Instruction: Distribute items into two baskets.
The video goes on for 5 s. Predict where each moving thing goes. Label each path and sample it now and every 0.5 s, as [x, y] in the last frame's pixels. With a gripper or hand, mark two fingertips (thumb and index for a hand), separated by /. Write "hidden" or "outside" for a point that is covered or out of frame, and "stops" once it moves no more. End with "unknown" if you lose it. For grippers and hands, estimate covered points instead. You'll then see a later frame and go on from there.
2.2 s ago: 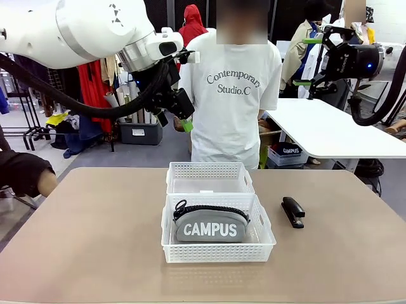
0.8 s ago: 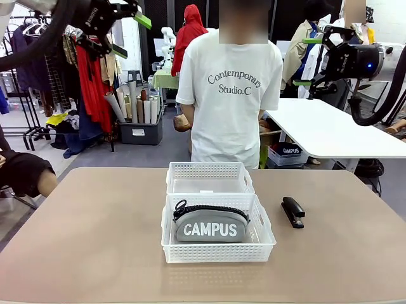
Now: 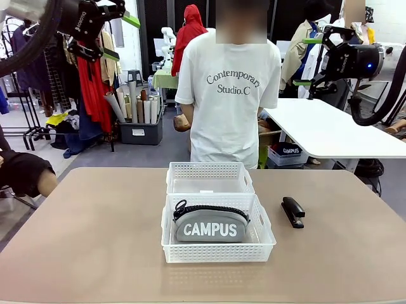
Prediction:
human hand: outside outside outside outside [283, 135]/[289, 142] [280, 150]/[292, 164] [277, 158]/[291, 176] [275, 157]/[289, 175] [274, 155]/[288, 174] [273, 154]/[286, 172] [273, 153]/[285, 172]
robot's left gripper: [138, 25]/[119, 55] [123, 37]/[108, 68] [126, 46]/[118, 82] [131, 58]/[127, 94] [142, 46]/[141, 83] [141, 41]/[141, 79] stops
robot's right gripper: [295, 80]/[302, 42] [295, 80]/[302, 42] [295, 80]/[302, 42] [295, 80]/[302, 42] [295, 80]/[302, 42] [295, 80]/[302, 42] [295, 80]/[302, 42] [295, 80]/[302, 42] [295, 80]/[302, 42] [294, 82]/[301, 45] [298, 113]/[288, 85]

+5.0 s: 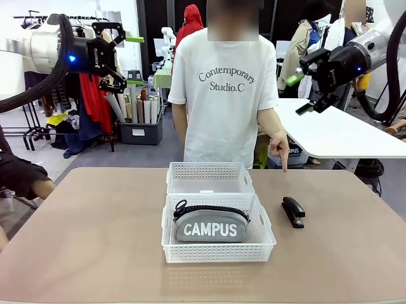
human hand: [273, 153]/[285, 172] [274, 153]/[285, 172] [273, 153]/[284, 172] [273, 153]/[284, 172] [273, 153]/[283, 173] [273, 154]/[283, 174] [272, 155]/[283, 175] [271, 157]/[282, 176] [270, 157]/[282, 177] [269, 157]/[280, 177] [267, 157]/[278, 176]
robot's right gripper: [298, 113]/[288, 85] [317, 135]/[297, 126] [330, 151]/[310, 154] [331, 155]/[311, 159] [325, 159]/[302, 163] [324, 178]/[298, 184] [322, 199]/[295, 202] [311, 206]/[285, 208] [311, 206]/[285, 209] [308, 207]/[284, 209] [300, 211]/[290, 211]

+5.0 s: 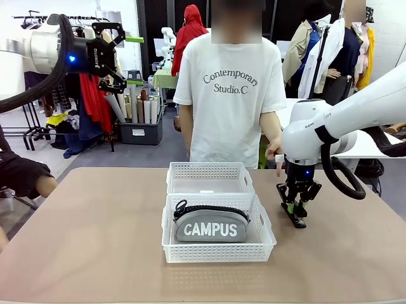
black stapler: [294, 213] [295, 200] [296, 187] [295, 155] [294, 119] [295, 105] stops
human hand: [267, 157]/[278, 176] [263, 163]/[270, 178] [260, 170]/[263, 179] outside outside outside outside outside [254, 160]/[259, 172] [229, 144]/[228, 160] [220, 141]/[218, 160]
robot's right gripper: [300, 211]/[290, 211] [299, 210]/[290, 211] [302, 192]/[292, 191] [302, 152]/[292, 151] [301, 116]/[291, 114] [303, 101]/[292, 99] stops

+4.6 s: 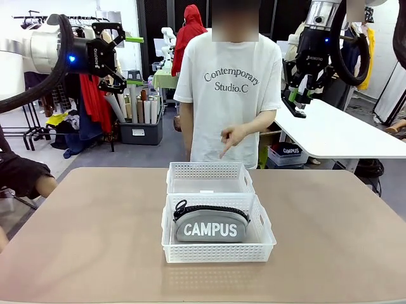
black stapler: [295, 104] [295, 104] [295, 104] [293, 106] [285, 115] [263, 118] [246, 125] [244, 128] [240, 132] [230, 144] [219, 159]
robot's right gripper: [302, 102]/[292, 100] [302, 102]/[292, 100] [302, 102]/[292, 100] [302, 103]/[292, 101] [292, 113]/[283, 114] [269, 115]/[264, 117] [250, 121]/[248, 124] [249, 125]/[248, 128] [248, 126]/[247, 129] [228, 138]/[229, 143] [221, 158]/[222, 162]

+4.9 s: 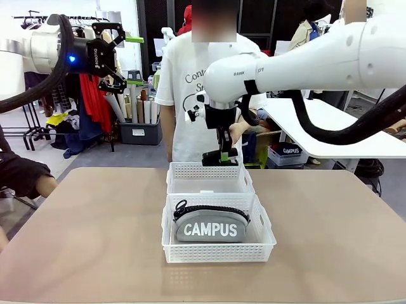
black stapler: [220, 158] [217, 166] [215, 172] [215, 176] [213, 179] [211, 182] stops
human hand: [221, 139]/[224, 157] [222, 139]/[224, 157] [223, 139]/[226, 157] [236, 156]/[240, 168] [245, 168]/[251, 177] outside outside outside outside outside outside
robot's right gripper: [222, 154]/[223, 159] [216, 166]/[218, 170] [217, 168]/[218, 172] [218, 170]/[219, 175] [215, 176]/[216, 180] [213, 179]/[214, 183] [212, 180]/[213, 184] [212, 177]/[213, 185] [212, 171]/[213, 183] stops

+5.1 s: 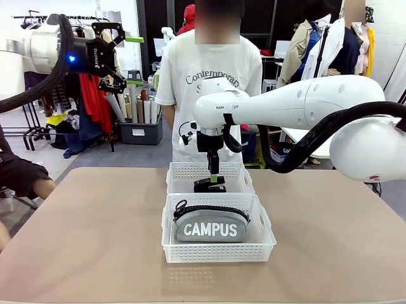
robot's right gripper: [212, 169]/[213, 180] [210, 161]/[210, 171] [224, 145]/[221, 151] [236, 133]/[233, 137] [237, 134]/[233, 139] [237, 127]/[233, 128] [259, 97]/[255, 88] [287, 84]/[282, 58] [287, 81]/[284, 53] [289, 81]/[286, 51] [314, 67]/[314, 32]

